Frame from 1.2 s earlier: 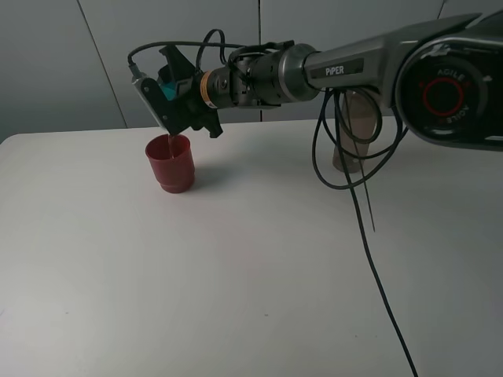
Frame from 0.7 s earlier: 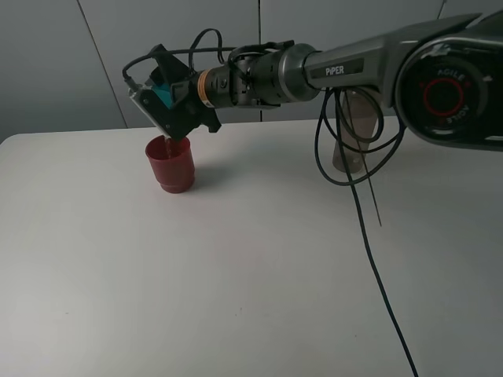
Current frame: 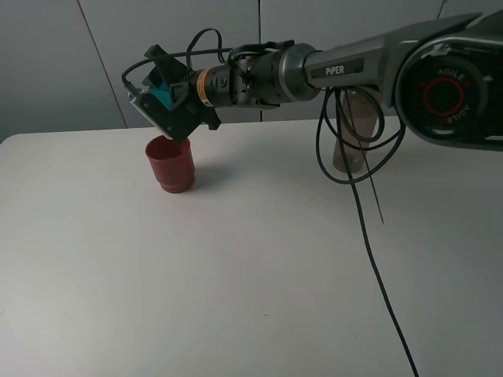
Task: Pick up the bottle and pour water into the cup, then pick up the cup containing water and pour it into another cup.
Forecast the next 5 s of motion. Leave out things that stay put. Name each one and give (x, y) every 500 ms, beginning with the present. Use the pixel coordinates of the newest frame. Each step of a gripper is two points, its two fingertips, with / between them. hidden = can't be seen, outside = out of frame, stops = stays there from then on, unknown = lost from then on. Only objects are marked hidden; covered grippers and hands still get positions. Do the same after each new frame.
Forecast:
teal translucent cup: (171, 103) (180, 81) (206, 70) (291, 133) (341, 163) (341, 188) (338, 193) (337, 191) stops
black robot gripper: (178, 119)/(149, 87) (173, 107)/(164, 61) (185, 83)/(204, 49) (263, 142)/(295, 115) (310, 165)/(347, 147) (311, 188)/(349, 170) (305, 198)/(351, 176) (322, 212)/(366, 187) (370, 193)/(389, 178) outside outside

